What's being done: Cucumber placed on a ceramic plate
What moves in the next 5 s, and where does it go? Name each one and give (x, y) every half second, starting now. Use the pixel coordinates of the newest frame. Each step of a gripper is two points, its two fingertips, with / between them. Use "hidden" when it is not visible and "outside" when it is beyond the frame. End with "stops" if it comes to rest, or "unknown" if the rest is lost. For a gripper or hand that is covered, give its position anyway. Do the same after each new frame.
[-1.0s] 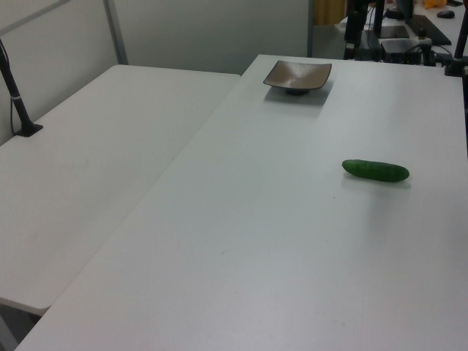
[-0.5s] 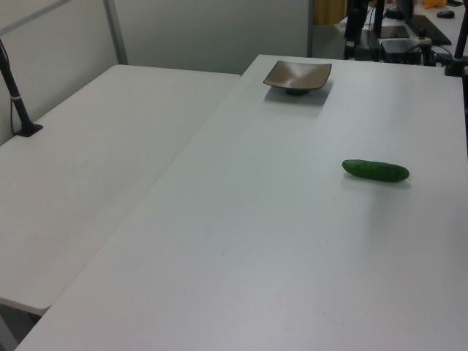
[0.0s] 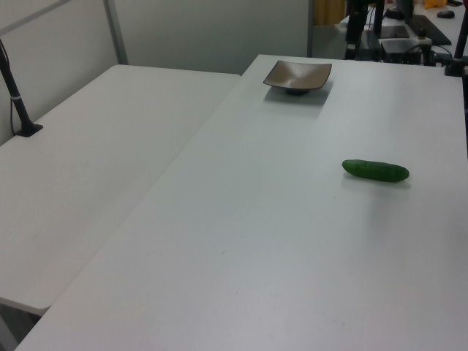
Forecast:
green cucumber: (376, 171) (376, 171) (376, 171) (376, 171) (376, 171) (375, 170) (365, 131) (359, 90) (341, 70) (311, 60) (296, 59)
gripper: (355, 48)/(350, 60) (360, 78)/(358, 91) (375, 123)/(375, 138) (378, 155)/(379, 172) (378, 161)/(380, 179) (377, 170)/(378, 178) (368, 138)/(368, 146) (365, 82)/(365, 88) (347, 69)/(349, 74) (309, 60)/(307, 67) (299, 58)/(296, 65)

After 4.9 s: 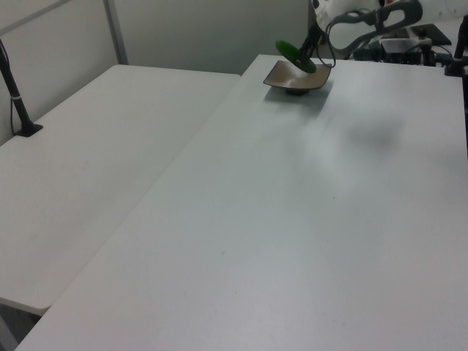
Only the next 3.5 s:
green cucumber: (295, 57) (298, 63) (293, 75) stops
gripper: (299, 56)/(296, 64) (302, 61)/(298, 69) (305, 58)/(297, 74) (307, 34)/(298, 52) (328, 22)/(321, 38) (359, 17)/(349, 28) (376, 22)/(368, 34) (363, 42)/(357, 53)

